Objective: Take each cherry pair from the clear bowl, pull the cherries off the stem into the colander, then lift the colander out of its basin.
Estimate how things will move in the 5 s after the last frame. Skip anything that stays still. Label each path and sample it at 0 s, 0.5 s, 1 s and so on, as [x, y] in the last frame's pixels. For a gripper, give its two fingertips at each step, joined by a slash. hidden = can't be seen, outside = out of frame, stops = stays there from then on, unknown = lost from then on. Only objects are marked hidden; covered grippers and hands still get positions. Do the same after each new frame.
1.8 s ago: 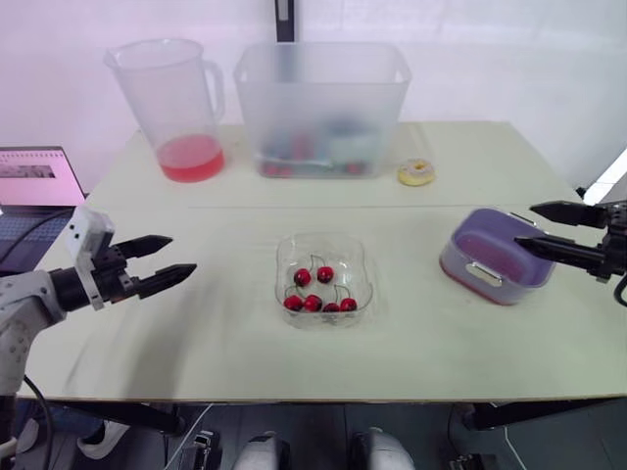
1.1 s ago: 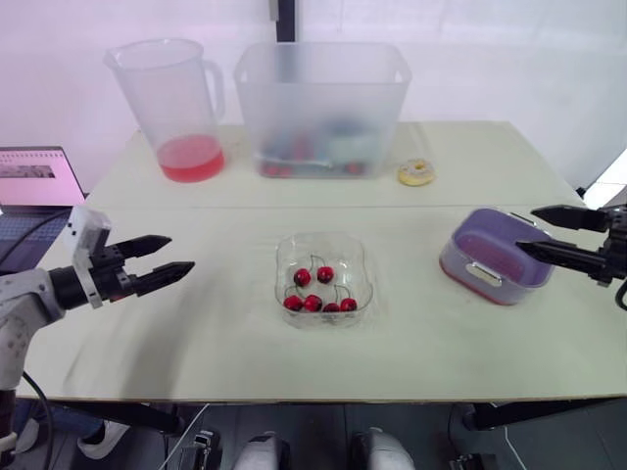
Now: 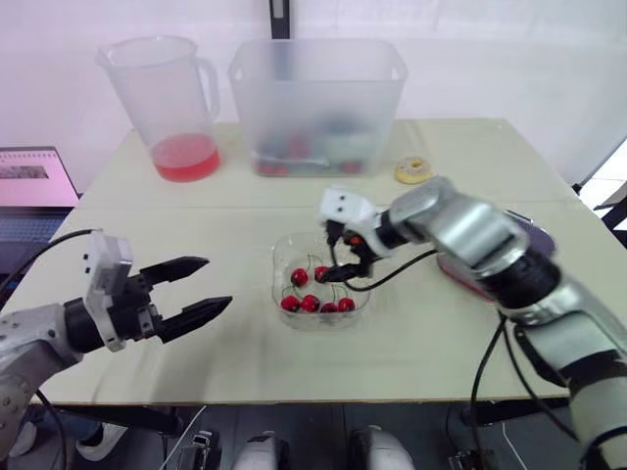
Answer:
red cherry: [322, 274] [318, 275] [316, 272] [314, 273] [313, 273] [312, 274] [311, 274] [294, 226] [277, 177] [255, 139] [233, 128]
red cherry: [299, 277] [295, 278] [292, 280] [287, 282] [286, 284] [288, 285] [290, 286] [270, 244] [250, 202] [229, 169] [212, 161]
green cherry stem: [312, 260] [309, 261] [305, 261] [299, 263] [297, 265] [296, 266] [296, 266] [274, 218] [252, 169] [230, 131] [211, 121]
left gripper: [209, 260]/[233, 298] [206, 258]/[231, 296] [208, 258]/[234, 294] [209, 259]/[236, 295] [209, 261]/[236, 296] [209, 261]/[236, 297] [209, 261]/[236, 298] [195, 206]/[214, 226] [181, 151]/[192, 155] [185, 111]/[191, 105] [205, 98]/[210, 93]
right gripper: [328, 243]/[318, 278] [315, 255]/[315, 280] [311, 258]/[312, 281] [309, 262]/[309, 282] [308, 264]/[307, 283] [308, 265]/[307, 284] [308, 266]/[307, 285] [289, 217]/[290, 237] [270, 168]/[274, 189] [247, 129]/[253, 151] [225, 117]/[232, 141]

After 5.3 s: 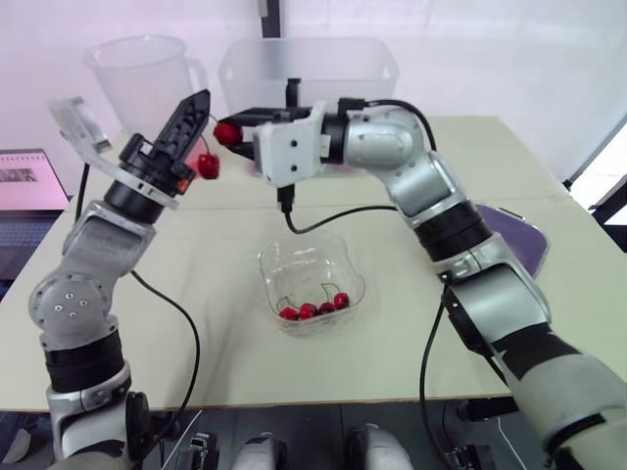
red cherry: [227, 133] [226, 139] [231, 150] [244, 170] [255, 180] [259, 182] [260, 185] [263, 189] [278, 228] [330, 241] [390, 246]
red cherry: [208, 165] [206, 169] [207, 176] [210, 189] [218, 195] [226, 198] [229, 200] [229, 201] [232, 201] [235, 197] [237, 191]
green cherry stem: [204, 126] [202, 129] [207, 136] [221, 147] [234, 154] [242, 159] [246, 162] [248, 163] [250, 164] [252, 160] [253, 155]
left gripper: [205, 94]/[209, 90] [205, 96]/[208, 94] [215, 104]/[218, 103] [240, 121]/[244, 122] [257, 131]/[260, 133] [265, 136]/[268, 139] [268, 139]/[271, 142] [270, 141]/[273, 143] [272, 140]/[275, 142] [272, 132]/[275, 134] [272, 123]/[275, 124]
right gripper: [219, 121]/[225, 146] [220, 121]/[225, 154] [234, 129]/[238, 163] [268, 150]/[271, 174] [270, 165]/[266, 186] [254, 171]/[247, 191] [250, 176]/[242, 194] [252, 183]/[242, 199] [268, 226]/[259, 242] [295, 218]/[289, 237] [325, 193]/[322, 219]

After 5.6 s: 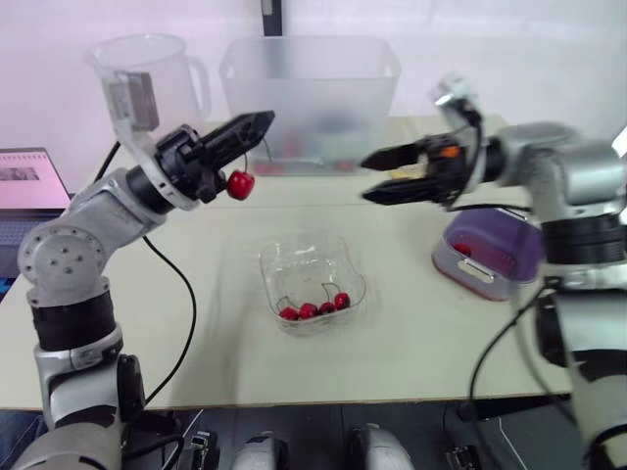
red cherry: [240, 185] [244, 188] [249, 192] [255, 197] [275, 204] [352, 219] [405, 232] [458, 245] [484, 251] [488, 252] [482, 251]
green cherry stem: [255, 148] [258, 149] [261, 154] [263, 159] [264, 165] [258, 172] [236, 198] [214, 223] [189, 261] [167, 299] [162, 303]
left gripper: [271, 112]/[274, 113] [276, 112]/[279, 113] [279, 116]/[282, 118] [282, 121]/[285, 123] [283, 126]/[286, 128] [276, 131]/[279, 133] [252, 161]/[255, 163] [227, 191]/[230, 193] [201, 234]/[204, 236] [166, 274]/[170, 275] [135, 256]/[145, 262]
right gripper: [361, 164]/[361, 196] [267, 173]/[263, 190] [250, 181]/[244, 196] [252, 189]/[245, 204] [268, 198]/[261, 214] [346, 214]/[339, 231] [391, 188]/[384, 212] [436, 161]/[429, 194] [397, 166]/[397, 204] [320, 189]/[329, 230] [324, 199]/[329, 239]

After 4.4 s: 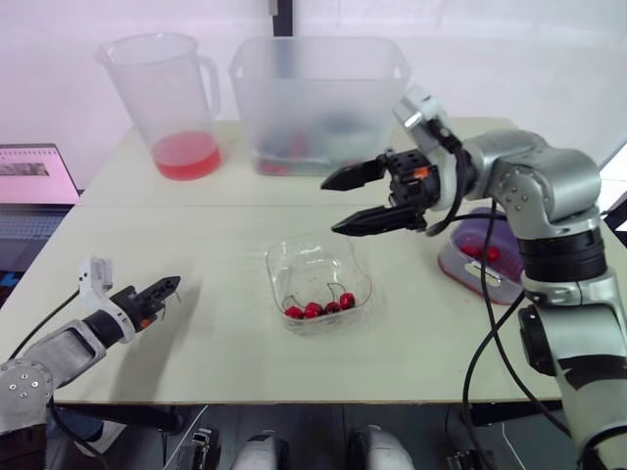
red cherry: [313, 310] [309, 311] [307, 311] [307, 311] [308, 311] [307, 307] [309, 276] [305, 177] [304, 155] [298, 161] [286, 164]
red cherry: [294, 313] [289, 314] [287, 314] [288, 314] [289, 314] [289, 314] [289, 287] [279, 182] [279, 164] [273, 175] [263, 178]
green cherry stem: [291, 300] [286, 302] [284, 302] [285, 302] [286, 302] [284, 301] [284, 268] [275, 160] [275, 138] [270, 150] [256, 157]
left gripper: [178, 276]/[181, 278] [118, 263]/[124, 263] [204, 228]/[225, 257] [201, 249]/[222, 281] [198, 270]/[219, 306] [197, 268]/[219, 305] [199, 253]/[221, 286] [213, 160]/[233, 165] [264, 134]/[291, 135] [274, 136]/[291, 139] [271, 143]/[277, 145]
right gripper: [320, 187]/[330, 229] [318, 196]/[324, 235] [345, 211]/[346, 255] [327, 249]/[330, 283] [308, 287]/[314, 311] [305, 296]/[310, 315] [309, 267]/[311, 287] [304, 164]/[301, 189] [303, 142]/[303, 169] [304, 147]/[304, 177] [328, 142]/[315, 185]

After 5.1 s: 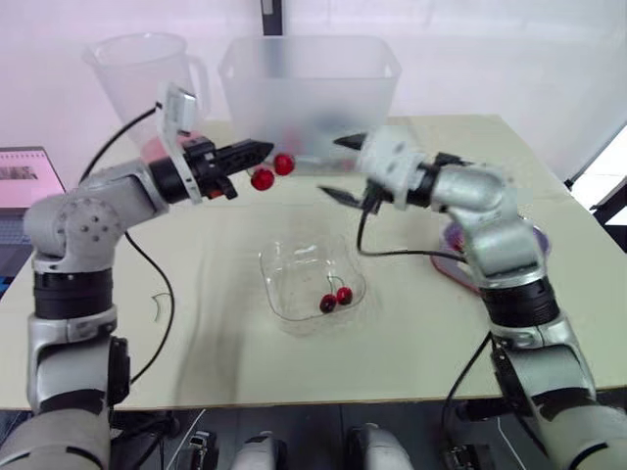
red cherry: [283, 164] [307, 194] [314, 203] [316, 207] [393, 211] [470, 215] [490, 224] [468, 234] stops
red cherry: [262, 178] [280, 206] [285, 214] [287, 217] [287, 213] [286, 209] [285, 205] [282, 196] [273, 174] [278, 175] [279, 176]
green cherry stem: [254, 159] [273, 186] [279, 194] [281, 197] [282, 194] [282, 191] [281, 188] [277, 178] [266, 156] [271, 159] [271, 160]
left gripper: [270, 144]/[274, 146] [294, 171]/[298, 174] [303, 179]/[306, 182] [308, 182]/[311, 185] [304, 179]/[307, 181] [300, 175]/[304, 177] [297, 171]/[301, 173] [292, 161]/[294, 163] [279, 133]/[282, 136] [285, 135]/[289, 138] [286, 137]/[289, 139]
right gripper: [333, 141]/[317, 187] [311, 175]/[311, 212] [307, 190]/[306, 219] [307, 199]/[301, 220] [385, 204]/[378, 223] [462, 209]/[455, 225] [492, 185]/[477, 208] [443, 151]/[424, 185] [289, 172]/[283, 205] [269, 167]/[260, 196] [265, 169]/[256, 192]

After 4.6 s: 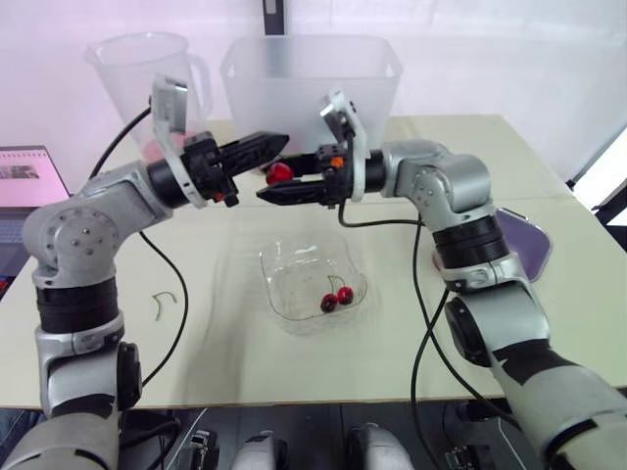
red cherry: [487, 255] [487, 255] [487, 255] [487, 255] [485, 255] [484, 255] [488, 258] [492, 261] stops
red cherry: [279, 175] [279, 176] [281, 177] [297, 183] [366, 195] [492, 200] [491, 240] stops
green cherry stem: [271, 160] [271, 161] [272, 161] [273, 161] [271, 166] [254, 187] [235, 209] [194, 241] [179, 279] [199, 299] [198, 299]
left gripper: [286, 135]/[290, 138] [286, 137]/[289, 140] [285, 139]/[287, 141] [283, 137]/[286, 140] [281, 143]/[285, 145] [264, 165]/[266, 167] [243, 188]/[246, 190] [199, 221]/[202, 223] [166, 258]/[170, 259] [136, 257]/[155, 258] [146, 228]/[173, 246]
right gripper: [265, 166]/[256, 194] [266, 170]/[256, 192] [268, 173]/[259, 191] [285, 180]/[276, 197] [353, 195]/[346, 207] [483, 198]/[474, 212] [489, 222]/[481, 242] [429, 175]/[426, 212] [336, 163]/[351, 209] [333, 181]/[346, 226] [366, 203]/[377, 248]

